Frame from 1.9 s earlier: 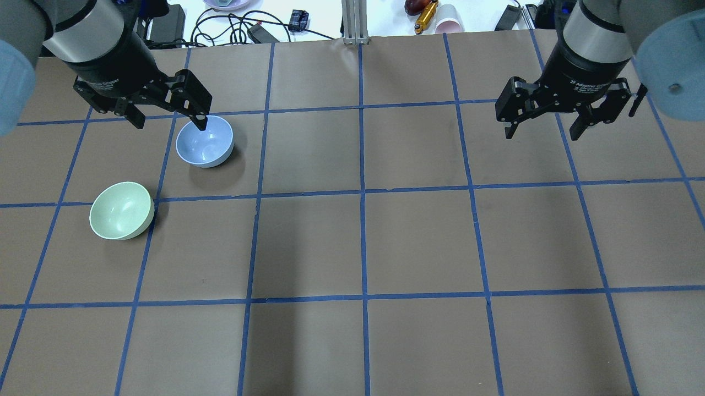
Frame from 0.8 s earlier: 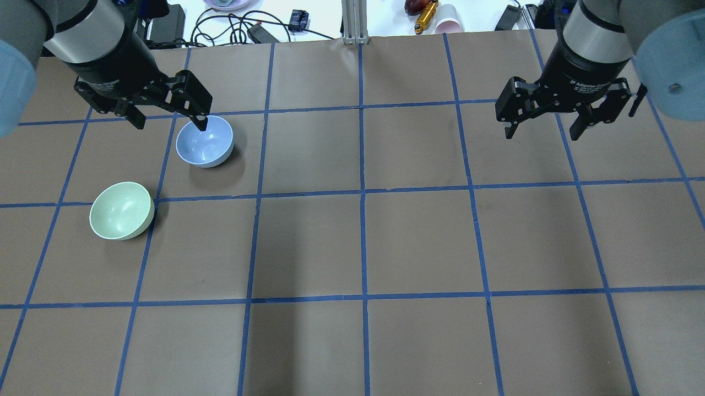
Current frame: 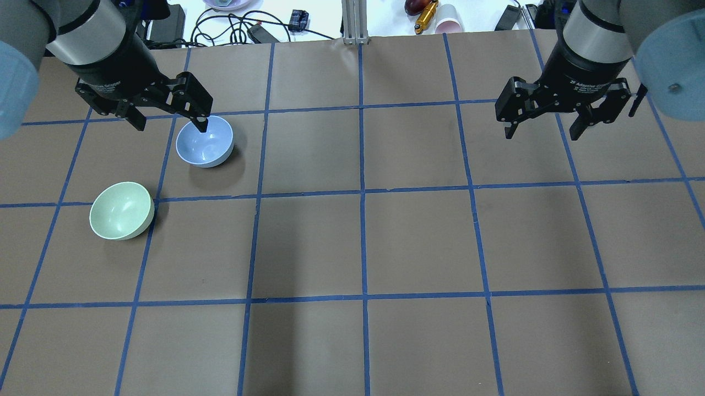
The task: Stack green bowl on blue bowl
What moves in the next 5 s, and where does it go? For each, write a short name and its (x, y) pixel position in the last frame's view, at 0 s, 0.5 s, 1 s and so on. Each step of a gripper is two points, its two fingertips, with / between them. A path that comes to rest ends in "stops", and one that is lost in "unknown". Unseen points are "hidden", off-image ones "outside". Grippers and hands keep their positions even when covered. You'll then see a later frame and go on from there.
robot's left gripper: (146, 126)/(203, 127) (145, 126)/(201, 127) (120, 129)/(174, 128) (86, 149)/(134, 147) (80, 164)/(123, 162) (73, 176)/(112, 174) (78, 196)/(113, 196) (84, 213)/(117, 212) (92, 218)/(123, 217) (98, 222)/(123, 220) (108, 222)/(118, 221)

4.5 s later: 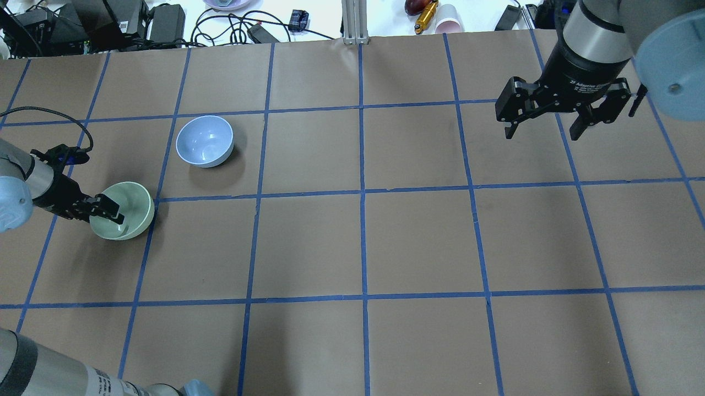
green bowl: (121, 211) (121, 211) (121, 210) (121, 210) (106, 195) (97, 186) (105, 167) (151, 130) (180, 124) (187, 124) (191, 123)
robot's left gripper: (97, 221)/(123, 220) (108, 222)/(118, 221) (110, 220)/(114, 220) (104, 216)/(108, 215) (94, 209)/(98, 209) (82, 187)/(85, 186) (102, 166)/(105, 165) (137, 143)/(139, 142) (167, 139)/(170, 138) (175, 138)/(177, 137) (177, 138)/(181, 136)

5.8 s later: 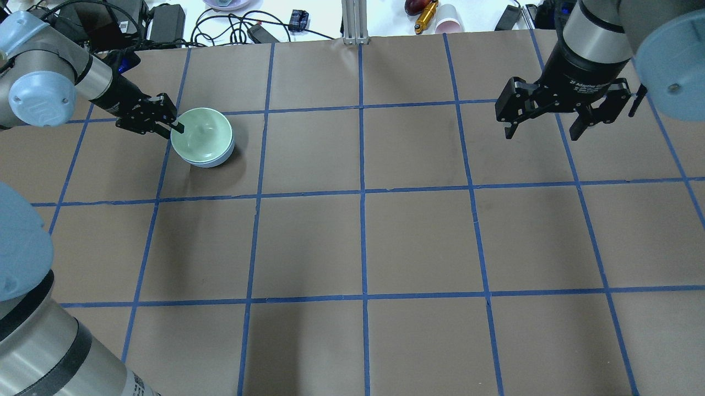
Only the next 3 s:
robot's left gripper: (165, 134)/(178, 128) (138, 125)/(167, 119) (116, 115)/(162, 109) (139, 110)/(193, 106) (148, 108)/(206, 107) stops

